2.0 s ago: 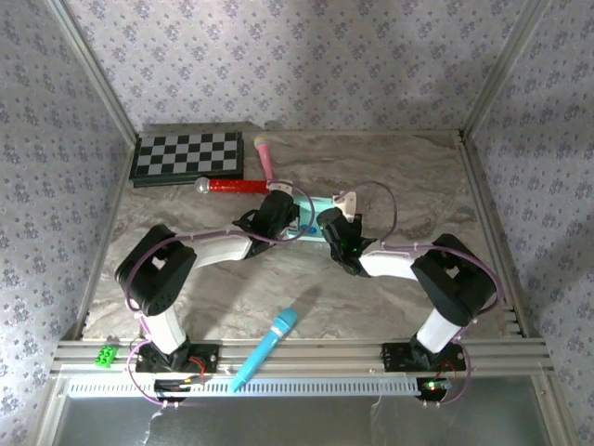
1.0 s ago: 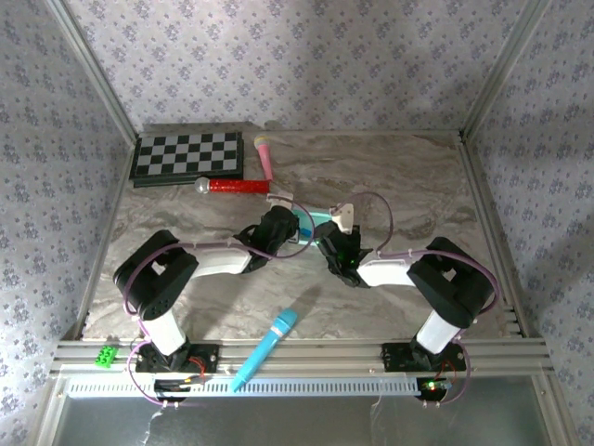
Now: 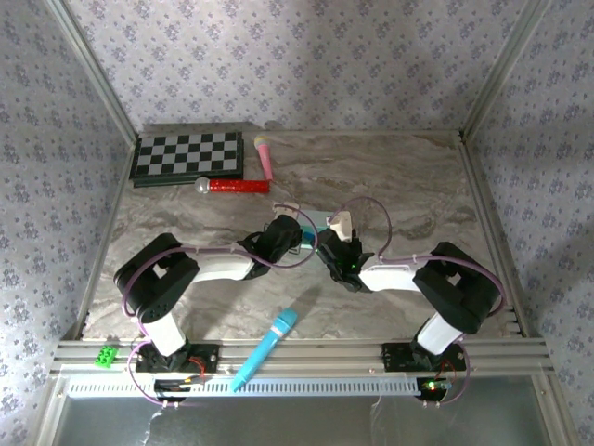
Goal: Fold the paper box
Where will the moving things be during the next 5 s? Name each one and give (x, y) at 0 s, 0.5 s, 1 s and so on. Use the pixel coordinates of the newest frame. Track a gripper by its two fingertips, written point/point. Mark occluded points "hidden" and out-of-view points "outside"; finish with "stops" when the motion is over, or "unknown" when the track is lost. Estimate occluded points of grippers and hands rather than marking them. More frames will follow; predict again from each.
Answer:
robot's left gripper: (291, 226)/(292, 227) (293, 227)/(294, 227) (293, 228)/(296, 229) (290, 230)/(299, 233) (281, 236)/(296, 241) (266, 238)/(282, 242) (231, 222)/(249, 222) (268, 183)/(290, 184) (282, 218)/(300, 220) (283, 232)/(297, 233) (281, 242)/(293, 241)
robot's right gripper: (337, 231)/(347, 231) (336, 234)/(348, 233) (335, 235)/(350, 233) (333, 242)/(351, 238) (338, 248)/(358, 244) (351, 256)/(371, 253) (387, 246)/(406, 251) (357, 208)/(376, 211) (343, 228)/(360, 229) (340, 235)/(350, 236) (326, 221)/(334, 220)

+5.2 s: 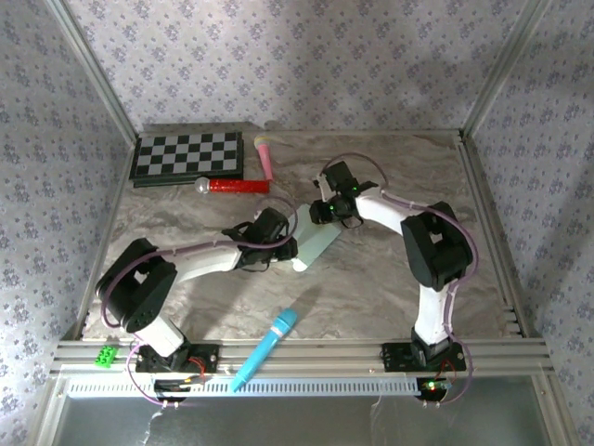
mint green paper box: (311, 237) (306, 238) (302, 240) (302, 240) (306, 241) (309, 243) (308, 240) (303, 232) (301, 227) stops
robot's left gripper: (280, 250)/(292, 248) (275, 246)/(293, 243) (264, 213)/(285, 213) (274, 222)/(294, 225) (277, 242)/(294, 240) (273, 241)/(287, 238) (275, 236)/(282, 235) (278, 236)/(284, 235) (282, 235)/(289, 233) (282, 223)/(288, 221) (279, 220)/(286, 218)
robot's right gripper: (315, 218)/(323, 216) (316, 216)/(329, 213) (336, 224)/(351, 224) (331, 245)/(347, 249) (321, 244)/(335, 249) (316, 245)/(328, 250) (311, 243)/(320, 248) (308, 227)/(318, 230) (299, 219)/(310, 221) (295, 213)/(307, 215) (315, 211)/(328, 213)

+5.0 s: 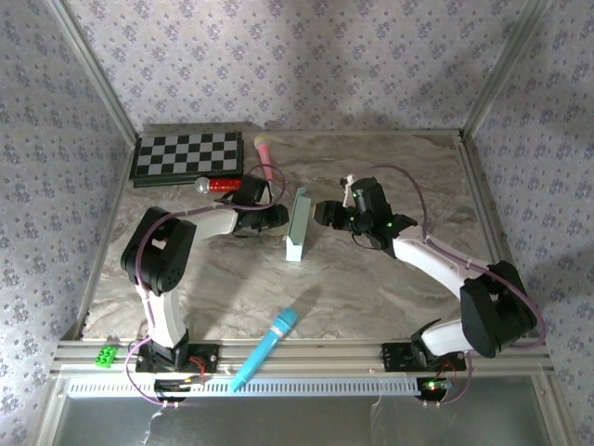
mint green paper box: (298, 226) (299, 225) (300, 225) (300, 225) (300, 225) (298, 225) (301, 228) (307, 234) (312, 240) stops
robot's left gripper: (278, 220)/(285, 218) (287, 208)/(294, 206) (282, 203)/(290, 201) (266, 178)/(291, 182) (292, 197)/(317, 218) (293, 210)/(308, 226) (300, 215)/(308, 226) (312, 225)/(313, 238) (315, 228)/(314, 243) (315, 228)/(314, 246) (306, 216)/(310, 238)
robot's right gripper: (316, 211)/(329, 214) (309, 248)/(319, 249) (300, 245)/(310, 247) (319, 230)/(331, 232) (364, 233)/(376, 238) (368, 236)/(381, 242) (373, 237)/(385, 242) (374, 240)/(387, 245) (358, 242)/(372, 244) (337, 237)/(345, 236) (329, 236)/(337, 234)

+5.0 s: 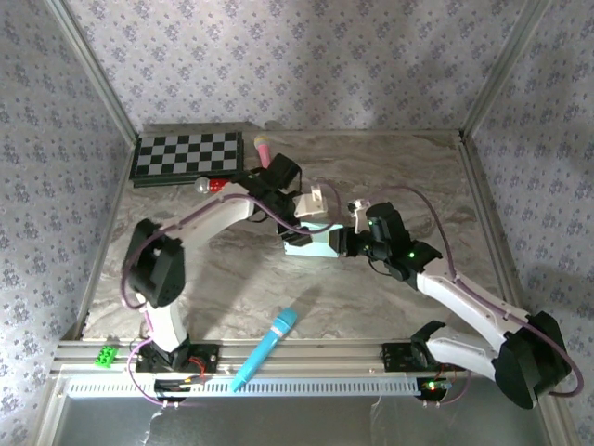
robot's left gripper: (306, 216)/(310, 239) (252, 197)/(273, 209) (232, 212)/(257, 215) (234, 214)/(259, 217) (243, 222)/(265, 224) (257, 217)/(275, 220) (271, 219)/(284, 222) (273, 221)/(283, 224) (276, 222)/(283, 224) stops
robot's right gripper: (329, 236)/(337, 234) (311, 229)/(317, 227) (310, 233)/(315, 231) (311, 234)/(316, 232) (307, 237)/(314, 234) (321, 227)/(331, 224) (344, 233)/(359, 230) (341, 233)/(354, 231) (342, 232)/(349, 230) stops

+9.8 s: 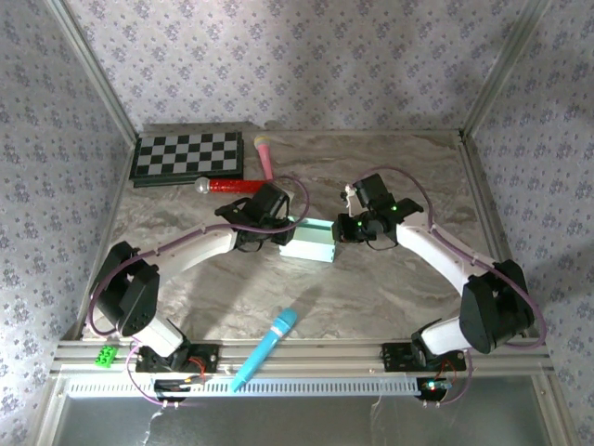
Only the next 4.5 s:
robot's left gripper: (280, 228)/(289, 231) (280, 228)/(289, 231) (280, 228)/(288, 230) (275, 231)/(287, 235) (266, 229)/(282, 234) (257, 221)/(274, 224) (266, 223)/(275, 225) (270, 225)/(271, 225) (270, 227)/(271, 227) (270, 231)/(271, 231)

